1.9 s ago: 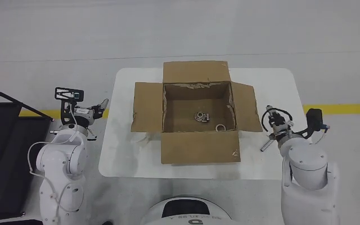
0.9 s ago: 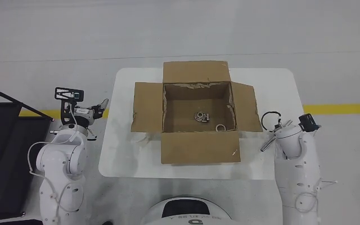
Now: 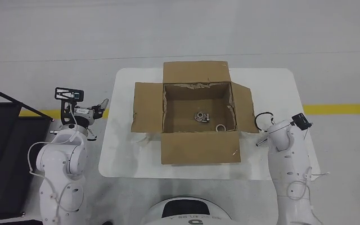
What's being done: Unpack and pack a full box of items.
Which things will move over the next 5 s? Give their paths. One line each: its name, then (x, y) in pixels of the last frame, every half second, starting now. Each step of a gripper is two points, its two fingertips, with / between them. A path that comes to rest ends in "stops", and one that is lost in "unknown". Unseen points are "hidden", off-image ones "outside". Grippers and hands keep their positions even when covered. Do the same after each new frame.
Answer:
metal rod: (272, 134) (272, 132) (276, 129) (290, 116) (256, 109) (223, 107) (202, 108) (199, 112) (196, 114) (195, 114) (193, 114)
robot's right gripper: (275, 130)/(280, 138) (278, 129)/(280, 132) (280, 128)/(281, 129) (295, 114)/(294, 114) (260, 104)/(260, 105) (220, 96)/(221, 96) (204, 103)/(205, 103) (200, 108)/(200, 109) (195, 103)/(201, 108) (232, 94)/(239, 104) (268, 106)/(263, 117)

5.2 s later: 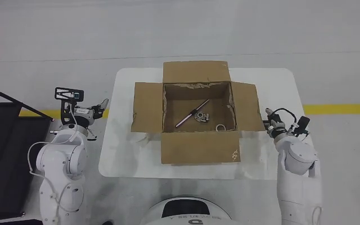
robot's left gripper: (70, 97)/(110, 101) (70, 97)/(110, 101) (70, 97)/(110, 101) (70, 97)/(110, 103) (85, 100)/(115, 115) (101, 81)/(132, 98) (125, 56)/(153, 82) (121, 52)/(153, 77) (92, 90)/(127, 99) (122, 87)/(148, 104) (145, 66)/(169, 90)
robot's right gripper: (268, 107)/(264, 120) (272, 95)/(256, 115) (255, 88)/(246, 113) (217, 91)/(227, 113) (213, 96)/(227, 119) stops

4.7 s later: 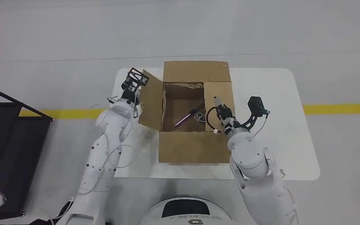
cardboard box: (197, 112) (197, 112) (197, 112) (197, 112) (197, 112) (197, 112) (198, 112) (197, 109) (195, 103) stops
robot's left gripper: (127, 73)/(156, 91) (156, 69)/(177, 94) (149, 63)/(176, 87) (112, 63)/(148, 81) (113, 72)/(148, 88) (113, 72)/(148, 88) (113, 72)/(148, 88) (113, 72)/(148, 88) (113, 72)/(148, 88) (113, 72)/(148, 88) (120, 75)/(153, 92)
robot's right gripper: (214, 96)/(228, 120) (214, 96)/(228, 120) (214, 96)/(228, 120) (211, 92)/(223, 113) (216, 90)/(222, 109) (273, 121)/(259, 136) (239, 131)/(233, 153) (239, 117)/(221, 142) (240, 105)/(216, 130) (242, 93)/(217, 115) (230, 93)/(218, 113)

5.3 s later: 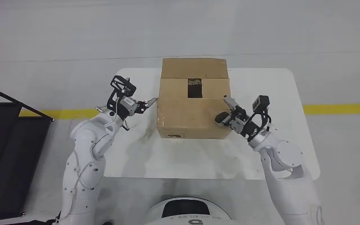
cardboard box: (195, 103) (195, 103) (195, 103) (195, 103) (195, 103) (195, 103) (196, 103) (196, 103) (198, 105) (200, 109) (203, 111)
robot's left gripper: (127, 80)/(157, 101) (114, 77)/(145, 91) (107, 72)/(137, 82) (117, 57)/(147, 67) (123, 52)/(153, 67) (134, 49)/(165, 63) (127, 51)/(159, 63) (139, 66)/(165, 74) (150, 59)/(175, 67) (156, 68)/(176, 81) (161, 71)/(178, 89)
robot's right gripper: (226, 96)/(217, 115) (221, 97)/(214, 117) (219, 102)/(215, 121) (212, 110)/(210, 128) (205, 106)/(204, 123) (198, 105)/(199, 124) (198, 105)/(199, 124) (198, 105)/(199, 124) (198, 105)/(199, 124) (198, 105)/(199, 124) (227, 91)/(212, 108)

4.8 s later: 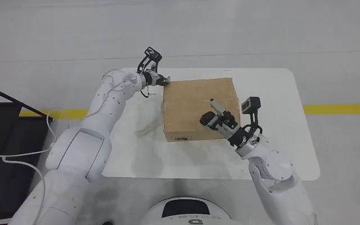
cardboard box: (201, 110) (204, 112) (206, 115) stops
robot's left gripper: (157, 69)/(176, 83) (161, 72)/(178, 91) (168, 72)/(183, 93) (166, 65)/(184, 85) (156, 65)/(173, 86) (154, 89)/(167, 116) (150, 90)/(163, 118) (139, 87)/(156, 111) (139, 88)/(156, 112) (145, 102)/(159, 127) (152, 101)/(166, 127)
robot's right gripper: (212, 101)/(202, 116) (234, 76)/(221, 97) (223, 86)/(222, 108) stops

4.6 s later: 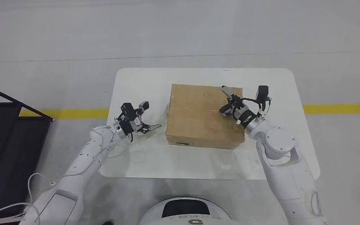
clear tape strip: (152, 129) (153, 128) (153, 126) (154, 124) (154, 124) (155, 118) (155, 110) (157, 103) (158, 104) (157, 107) (156, 109)
robot's left gripper: (147, 102)/(161, 127) (150, 100)/(165, 126) (150, 95)/(166, 120) (153, 94)/(169, 119) (150, 92)/(167, 117) (154, 92)/(170, 117) (146, 81)/(165, 106) (147, 79)/(168, 105) (160, 76)/(181, 108) (130, 76)/(156, 103) (145, 95)/(163, 120)

